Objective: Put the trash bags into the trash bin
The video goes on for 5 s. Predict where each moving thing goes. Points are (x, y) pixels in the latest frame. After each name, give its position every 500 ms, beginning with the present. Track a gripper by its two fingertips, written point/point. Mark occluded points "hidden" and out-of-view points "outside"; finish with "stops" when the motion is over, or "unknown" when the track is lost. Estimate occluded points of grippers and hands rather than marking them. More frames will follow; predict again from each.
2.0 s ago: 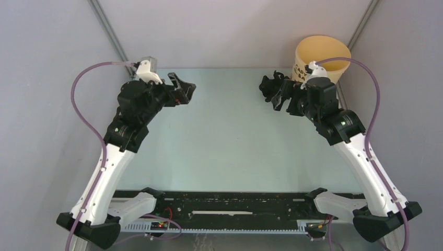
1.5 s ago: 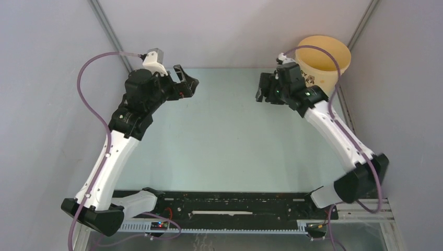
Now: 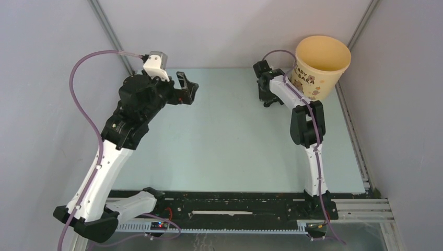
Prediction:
black trash bag: (274, 91) (269, 109) (240, 142) (240, 140) (243, 139) (245, 144) (254, 144) (257, 143) (250, 139) (246, 137) (240, 147)
robot's left gripper: (175, 81)/(197, 84) (180, 97)/(199, 98) (178, 133)/(193, 126) (196, 150)/(208, 140) (203, 159)/(218, 152) (223, 157)/(236, 150) (235, 163)/(241, 158) (240, 168)/(251, 162) (222, 147)/(236, 145) (218, 152)/(225, 150) (199, 139)/(214, 134)
robot's right gripper: (268, 102)/(268, 102) (259, 117)/(259, 117) (221, 148)/(237, 145) (247, 124)/(264, 121) (240, 121)/(257, 119) (253, 131)/(253, 131) (260, 130)/(260, 130) (265, 131)/(265, 131) (245, 131)/(245, 131) (241, 127)/(241, 127) (240, 129)/(240, 129)

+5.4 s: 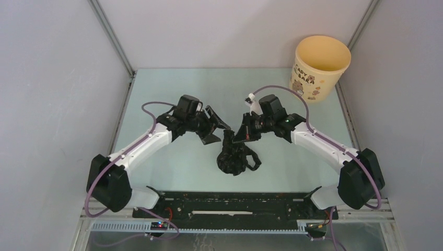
black trash bag: (235, 156) (231, 156) (228, 154) (221, 150) (216, 149) (216, 149) (220, 114) (225, 123) (225, 75) (224, 122) (215, 144)
robot's left gripper: (221, 139)/(230, 128) (227, 139)/(233, 132) (229, 135)/(229, 135) (226, 132)/(226, 132) (226, 132)/(226, 132) (222, 135)/(222, 135) (215, 64)/(215, 64) (190, 147)/(190, 147) (179, 58)/(179, 58) (199, 139)/(199, 139) (209, 118)/(209, 118)
robot's right gripper: (233, 141)/(233, 141) (229, 139)/(229, 139) (230, 148)/(241, 145) (244, 157)/(258, 156) (234, 160)/(248, 158) (234, 152)/(234, 152) (246, 84)/(246, 84) (263, 144)/(263, 144) (262, 77)/(262, 77) (261, 156)/(261, 156) (247, 149)/(260, 148)

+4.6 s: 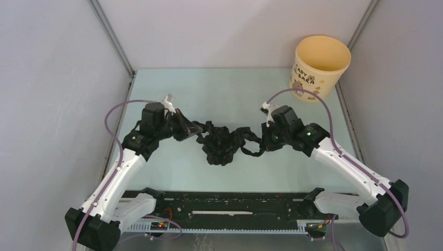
black trash bag: (224, 143) (210, 141) (206, 139) (216, 146) (224, 152) (223, 151) (220, 75) (218, 94) (216, 86) (222, 116) (227, 85)
robot's left gripper: (202, 129)/(202, 129) (210, 116)/(210, 116) (221, 103)/(221, 103) (207, 158)/(207, 158) (202, 166)/(202, 166) (201, 166)/(201, 166) (195, 58)/(195, 58) (200, 145)/(200, 145) (196, 94)/(196, 94) (202, 63)/(202, 63) (201, 159)/(201, 159)
robot's right gripper: (261, 147)/(261, 146) (250, 144)/(264, 146) (260, 139)/(271, 147) (259, 143)/(271, 152) (257, 140)/(267, 156) (255, 152)/(256, 157) (255, 64)/(255, 64) (256, 143)/(256, 143) (251, 94)/(251, 94) (238, 71)/(238, 71) (250, 154)/(250, 154)

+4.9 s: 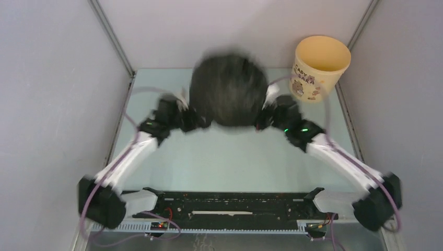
black trash bag: (228, 89) (224, 69) (221, 138) (217, 51) (215, 137) (225, 50) (222, 134) (188, 112) (183, 117) (180, 123) (178, 130)
robot's left gripper: (206, 124)/(206, 124) (205, 34)/(205, 34) (193, 159)/(193, 159) (192, 46)/(192, 46) (197, 133)/(197, 133) (192, 83)/(192, 83) (192, 118)/(192, 118) (167, 93)/(167, 93) (192, 102)/(192, 102) (187, 104)/(187, 104) (171, 101)/(171, 101)
robot's right gripper: (246, 119)/(246, 119) (242, 42)/(242, 42) (254, 162)/(254, 162) (257, 55)/(257, 55) (254, 138)/(254, 138) (271, 80)/(271, 80) (256, 126)/(256, 126) (241, 110)/(253, 109) (278, 91)/(296, 94) (296, 63)/(315, 64) (299, 68)/(311, 66)

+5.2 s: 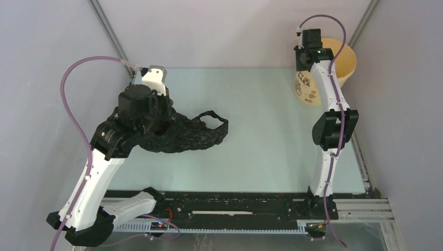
black trash bag: (177, 132) (180, 130) (185, 129) (190, 134) (196, 147) (201, 156) (202, 155) (201, 152) (201, 151) (201, 151) (205, 152)
yellow trash bin: (325, 71) (311, 86) (287, 106) stops
robot's left gripper: (172, 101)/(172, 101) (183, 98)/(183, 98) (200, 95)/(200, 95) (192, 109)/(192, 109) (213, 130)/(213, 130) (229, 145)/(229, 145) (233, 144)/(233, 144) (241, 141)/(241, 141) (241, 141)/(244, 140) (206, 114)/(222, 111) (230, 130)/(243, 129)
robot's right gripper: (301, 68)/(305, 67) (279, 84)/(279, 84) (260, 105)/(260, 105) (250, 110)/(263, 106) (253, 133)/(267, 130) (250, 148)/(264, 143) (241, 162)/(255, 156) (230, 162)/(239, 158) (235, 154)/(235, 154) (241, 161)/(241, 161) (247, 161)/(247, 161)

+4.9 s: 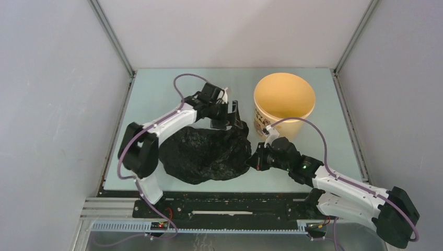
black trash bag: (205, 153) (205, 151) (205, 153) (206, 151) (216, 140) (237, 111) (260, 84) (282, 58) (296, 58) (291, 69) (297, 76)
robot's left gripper: (227, 128)/(242, 127) (239, 126)/(239, 126) (240, 131)/(248, 133) (241, 139)/(249, 142) (246, 123)/(246, 123) (236, 72)/(236, 72) (258, 29)/(258, 29) (306, 17)/(306, 17) (306, 18)/(306, 18) (295, 37)/(295, 37) (320, 58)/(320, 58)
robot's right gripper: (246, 161)/(246, 161) (249, 159)/(249, 159) (246, 153)/(246, 153) (248, 150)/(248, 150) (249, 144)/(259, 141) (272, 141)/(286, 135) (262, 118)/(278, 111) (283, 83)/(309, 80) (303, 85)/(330, 84) (294, 92)/(319, 91) (306, 97)/(331, 99)

